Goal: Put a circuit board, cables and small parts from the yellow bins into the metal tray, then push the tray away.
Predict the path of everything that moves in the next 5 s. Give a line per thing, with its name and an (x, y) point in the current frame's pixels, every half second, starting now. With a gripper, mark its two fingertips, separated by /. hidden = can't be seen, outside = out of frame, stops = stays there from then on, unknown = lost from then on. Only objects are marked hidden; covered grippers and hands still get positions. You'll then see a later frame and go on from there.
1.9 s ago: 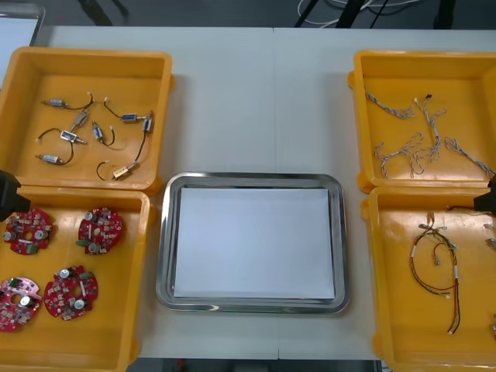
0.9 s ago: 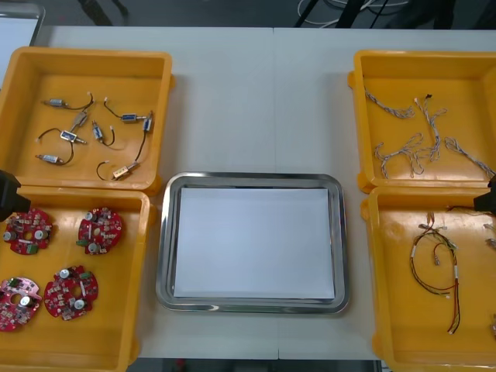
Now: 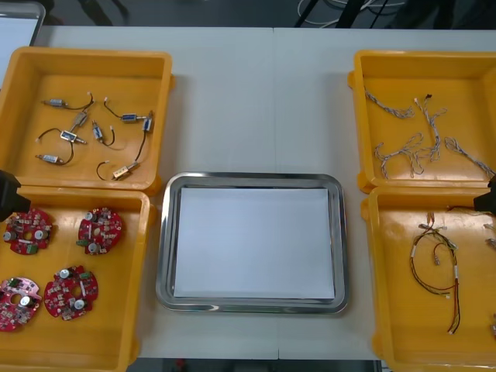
robot's left gripper: (25, 208)/outside (25, 208)/outside (25, 208)/outside (25, 208)/outside (40, 220)/(10, 221) (47, 221)/(19, 222) (27, 246)/(0, 239) (5, 256)/outside (19, 265)/outside (27, 275)/(8, 263) (31, 283)/(12, 271)
robot's right gripper: (475, 206)/outside (475, 206)/outside (475, 206)/outside (475, 206)/outside (474, 207)/outside (478, 225)/outside (466, 226)/(494, 230) (451, 241)/(478, 244) (452, 256)/(478, 259) (449, 262)/(475, 266) (448, 266)/(474, 270)

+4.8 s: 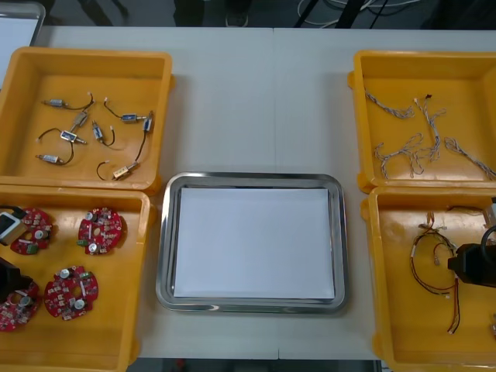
red round circuit board: (15, 305) (15, 305) (15, 305) (15, 305) (15, 305) (15, 305) (15, 305) (10, 305) (23, 294) (40, 281) (57, 268)
multicoloured wire harness: (446, 268) (446, 268) (446, 268) (446, 268) (450, 268) (460, 268) (470, 268) (488, 255) (479, 246) (463, 238) (447, 230)
robot's left gripper: (30, 281)/(11, 269) (28, 285)/(9, 273) (26, 288)/(6, 277) (23, 288)/(4, 277) (21, 289)/(2, 277) (19, 289)/outside (21, 285)/(6, 276) (15, 282)/(12, 280) (11, 276)/(8, 274) (15, 253)/(11, 252) (54, 237)/(50, 235)
robot's right gripper: (449, 264)/(475, 268) (443, 269)/(468, 273) (440, 271)/(465, 274) (440, 271)/(465, 275) (452, 272)/(453, 272) (462, 271)/(462, 271) (483, 271)/(483, 271) outside outside outside (456, 214)/(457, 213)

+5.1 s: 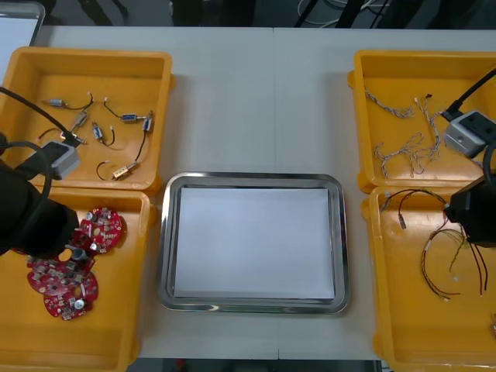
red round circuit board: (60, 265) (128, 253) (174, 262) (195, 271) (198, 272) stops
multicoloured wire harness: (444, 229) (418, 228) (410, 228) (411, 230) (410, 231) (410, 232) (409, 233) (398, 237) (377, 245) (342, 249) (313, 254)
robot's left gripper: (65, 237)/(60, 235) (129, 231)/(124, 230) (171, 242)/(167, 242) (190, 251)/(185, 251) (191, 254)/(187, 254) (192, 250)/(188, 250) (194, 253)/(188, 253) (205, 252)/(180, 253) (208, 235)/(183, 239) (197, 210)/(171, 218) (143, 172)/(116, 186)
robot's right gripper: (446, 214)/(447, 213) (412, 214)/(413, 213) (409, 215)/(409, 215) (409, 216)/(410, 215) (409, 217)/(409, 216) (409, 218)/(409, 217) (408, 219)/(408, 219) (406, 220)/(407, 220) (374, 229)/(374, 229) (342, 238)/(342, 238) (307, 240)/(307, 239)

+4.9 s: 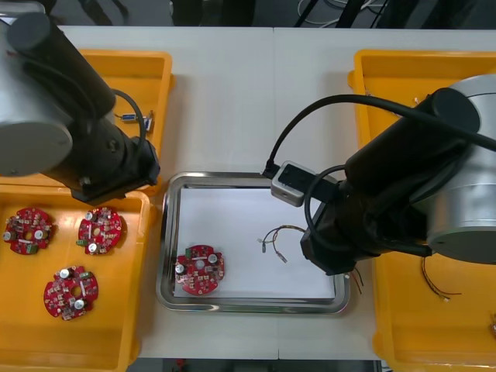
multicoloured wire harness: (314, 252) (307, 261) (300, 271) (294, 281) (291, 278) stops
robot's left gripper: (153, 182)/(126, 195) (98, 152)/(72, 168) (62, 130)/(39, 150) (44, 124)/(25, 146) (37, 126)/(19, 147) (36, 129)/(19, 149) (31, 132)/(15, 152) (45, 139)/(29, 158) (63, 147)/(47, 165) (65, 155)/(48, 172) (60, 158)/(55, 163)
robot's right gripper: (312, 238)/(312, 237) (298, 256)/(299, 255) (287, 262)/(287, 261) (289, 271)/(289, 270) (286, 276)/(287, 260) (285, 277)/(287, 250) (296, 249)/(301, 221) (302, 200)/(314, 173) (341, 161)/(358, 137) (382, 121)/(406, 105) (424, 99)/(453, 89)

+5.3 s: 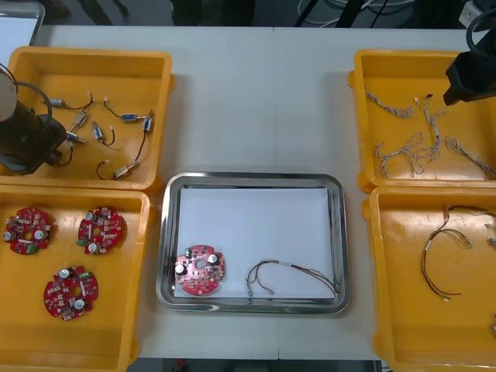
small solenoid with black lead: (55, 158) (53, 145) (52, 132) (73, 130) (130, 156) (179, 191) (195, 211) (196, 213) (196, 217) stops
robot's left gripper: (60, 157)/(56, 162) (56, 146)/(51, 151) (57, 134)/(51, 139) (79, 132)/(71, 136) (133, 151)/(125, 154) (188, 189)/(180, 191) (203, 208)/(196, 208) (202, 206)/(195, 207) (202, 211)/(195, 211) (210, 214)/(185, 215) (212, 211)/(187, 212)
robot's right gripper: (447, 103)/(478, 97) (445, 108)/(473, 105) (443, 107)/(470, 104) (447, 112)/(472, 109) (447, 108)/(471, 105) (439, 110)/(463, 110) (438, 114)/(462, 113) (432, 113)/(454, 114) (428, 126)/(450, 126) (422, 136)/(443, 135) (429, 136)/(432, 136)

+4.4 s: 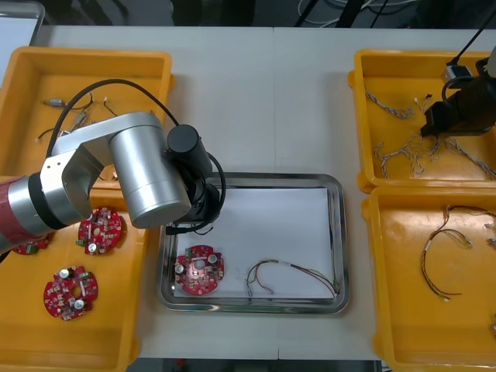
grey twisted cable: (430, 128) (430, 128) (429, 128) (432, 119) (446, 107) (428, 89) (377, 118) (334, 160) (306, 197) (299, 217) (298, 217)
robot's left gripper: (207, 214)/(188, 215) (211, 211)/(186, 212) (210, 201)/(184, 203) (204, 185)/(176, 190) (185, 170)/(157, 178) (159, 156)/(132, 157) (138, 147)/(114, 145) (124, 152)/(103, 148) (118, 148)/(102, 139) (125, 151)/(109, 141) (124, 161)/(107, 151)
robot's right gripper: (422, 135)/(443, 135) (427, 136)/(437, 136) (427, 132)/(428, 132) (434, 115)/(435, 115) (448, 101)/(449, 101) (430, 86)/(431, 86) (376, 115)/(376, 114) (331, 160)/(331, 159) (304, 192)/(304, 191) (300, 209)/(300, 208) (304, 204)/(304, 204)

